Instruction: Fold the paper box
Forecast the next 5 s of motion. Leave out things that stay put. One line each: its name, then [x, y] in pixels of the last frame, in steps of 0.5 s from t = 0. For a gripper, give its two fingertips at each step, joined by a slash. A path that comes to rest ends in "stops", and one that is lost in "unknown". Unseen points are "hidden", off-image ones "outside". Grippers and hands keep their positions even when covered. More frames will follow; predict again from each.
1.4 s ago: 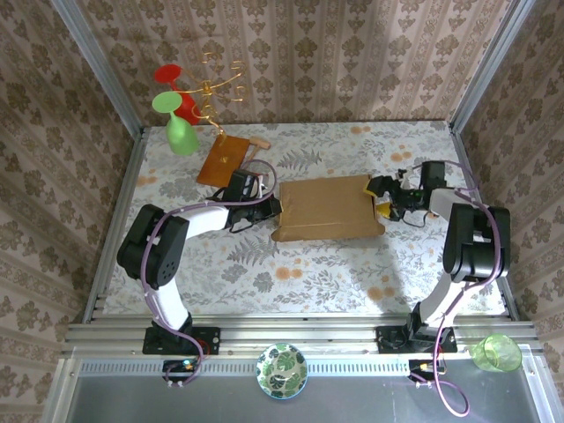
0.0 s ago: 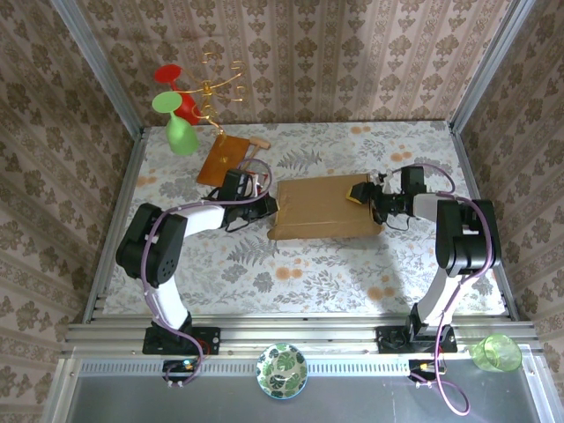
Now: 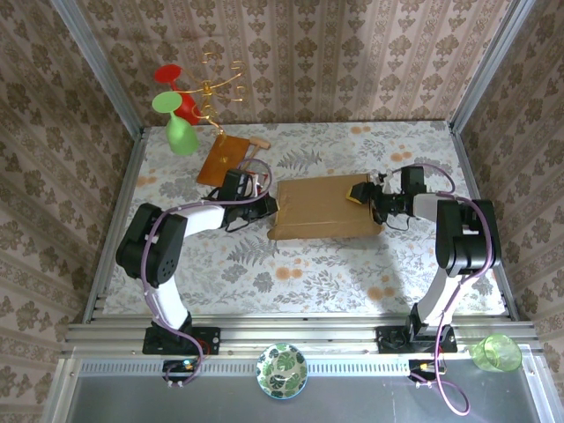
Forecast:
brown cardboard box: [325, 208] [325, 206] [324, 205] [326, 205] [328, 206] [330, 204] [333, 203] [324, 209] [316, 214] [313, 213] [310, 212]
robot's left gripper: [277, 208]/[277, 208] [264, 199]/[271, 194] [254, 175]/[266, 181] [267, 199]/[275, 229] [273, 197]/[280, 225] [283, 196]/[290, 219] [288, 197]/[292, 215] [284, 201]/[288, 217] [272, 209]/[276, 225] [265, 209]/[269, 223] [265, 208]/[269, 222]
robot's right gripper: [347, 196]/[357, 210] [345, 194]/[350, 207] [350, 193]/[353, 208] [356, 195]/[359, 211] [358, 197]/[361, 212] [358, 196]/[360, 212] [358, 192]/[361, 213] [378, 175]/[381, 200] [386, 159]/[395, 171] [364, 181]/[379, 180] [358, 189]/[368, 187]

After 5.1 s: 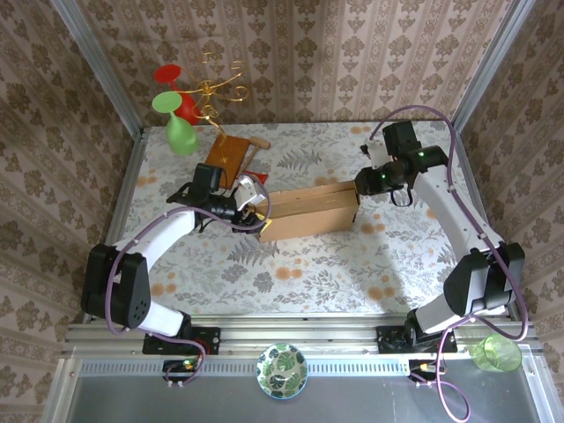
robot's left gripper: [265, 207]/[270, 221] [266, 205]/[270, 220] [265, 205]/[270, 218] [265, 204]/[270, 218] [265, 200]/[271, 215] [252, 190]/[264, 208] [242, 185]/[251, 190] [243, 191]/[252, 196] [251, 190]/[257, 193] [247, 193]/[253, 197] [252, 195]/[253, 195]

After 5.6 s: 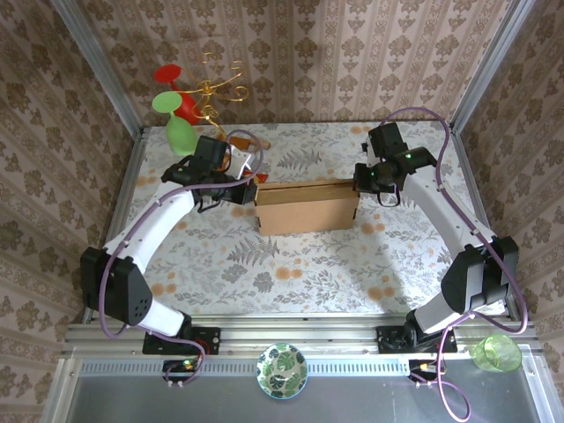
robot's left gripper: [256, 193]/[257, 193] [256, 195]/[257, 195] [254, 196]/[255, 196] [255, 198]/[255, 198] [255, 201]/[256, 201] [255, 201]/[255, 201] [255, 201]/[256, 202] [256, 201]/[256, 202] [244, 195]/[254, 194] [245, 190]/[253, 184] [252, 199]/[259, 193]
robot's right gripper: [358, 185]/[358, 185] [358, 185]/[358, 185] [358, 185]/[358, 185] [358, 185]/[358, 185] [358, 190]/[359, 190] [356, 191]/[366, 193] [361, 181]/[370, 203] [355, 182]/[356, 203] stops

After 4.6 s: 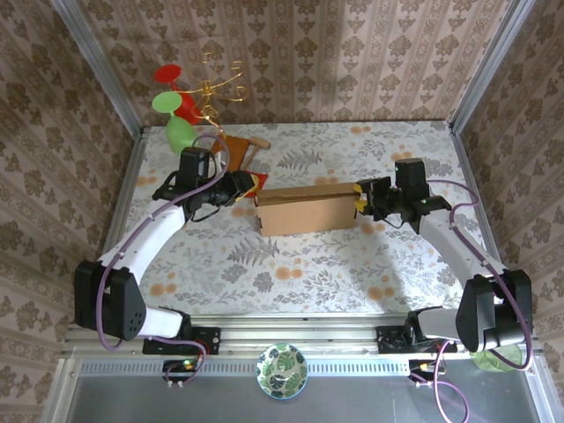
brown cardboard box: [308, 209] [308, 209] [308, 210] [308, 211] [308, 211] [312, 219] [317, 226] [322, 233] stops
robot's left gripper: [248, 190]/[255, 184] [253, 200]/[260, 194] [255, 205]/[260, 201] [255, 209]/[261, 207] [256, 208]/[261, 206] [263, 210]/[268, 210] [264, 254]/[269, 256] [243, 228]/[259, 228] [164, 212]/[199, 206] [159, 227]/[190, 223] [169, 206]/[199, 205]
robot's right gripper: [355, 189]/[356, 201] [355, 190]/[355, 200] [354, 191]/[355, 201] [355, 193]/[356, 202] [355, 193]/[357, 204] [365, 195]/[369, 208] [373, 240]/[377, 248] [379, 210]/[397, 235] [420, 202]/[451, 220] [385, 200]/[416, 206] [381, 197]/[411, 199]

